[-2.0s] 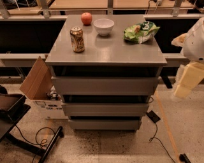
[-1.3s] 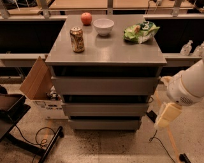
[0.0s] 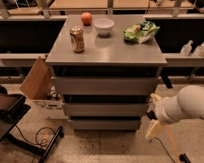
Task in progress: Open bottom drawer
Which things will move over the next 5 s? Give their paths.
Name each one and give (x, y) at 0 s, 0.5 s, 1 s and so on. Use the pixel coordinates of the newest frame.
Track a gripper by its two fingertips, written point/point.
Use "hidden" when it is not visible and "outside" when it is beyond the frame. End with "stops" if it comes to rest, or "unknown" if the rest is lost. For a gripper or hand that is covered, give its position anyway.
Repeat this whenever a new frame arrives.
white robot gripper with yellow fingers: (151, 95)/(148, 138) (143, 103)/(140, 144) (138, 108)/(137, 146) (135, 112)/(136, 145) (135, 115)/(136, 145) (133, 117)/(135, 147) (129, 117)/(131, 146) (124, 118)/(127, 146) (122, 119)/(126, 146) (121, 118)/(125, 146) (121, 119)/(124, 140)

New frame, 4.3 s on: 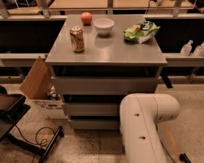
gray drawer: (105, 123) (105, 123) (105, 123) (105, 123) (105, 125) (105, 128) (105, 128) (105, 130) (105, 131) stops
white robot gripper with yellow fingers: (121, 119)/(125, 146) (121, 118)/(124, 143) (122, 120)/(124, 135) (121, 120)/(122, 130) (120, 124)/(121, 136) (120, 129)/(121, 137) (120, 129)/(121, 137) (122, 133)/(122, 139) (122, 135)/(123, 141) (122, 137)/(123, 142) (123, 138)/(123, 143)

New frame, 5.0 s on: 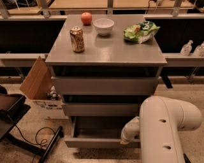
gray drawer: (105, 132) (105, 132) (105, 132) (105, 132) (105, 132) (105, 132) (105, 132) (105, 132) (105, 132) (105, 135) (105, 138)
white robot gripper with yellow fingers: (123, 138)/(123, 143) (123, 135)/(123, 146) (124, 125)/(123, 151) (124, 116)/(125, 140) (128, 107)/(130, 133) (134, 108)/(138, 133) (134, 108)/(139, 134) (129, 117)/(133, 137) (126, 130)/(127, 140) (129, 138)/(130, 146) (131, 146)/(132, 151)

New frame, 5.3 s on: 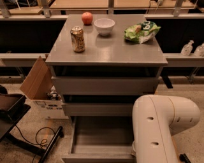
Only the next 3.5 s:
gray drawer: (105, 140) (105, 141) (105, 142) (105, 143) (105, 145) stops
white robot gripper with yellow fingers: (133, 152)/(134, 155) (134, 155)/(135, 159) (134, 156)/(135, 160) (135, 152)/(135, 162) (136, 145)/(135, 162) (136, 146)/(134, 162) (137, 143)/(136, 160) (138, 139)/(138, 157)

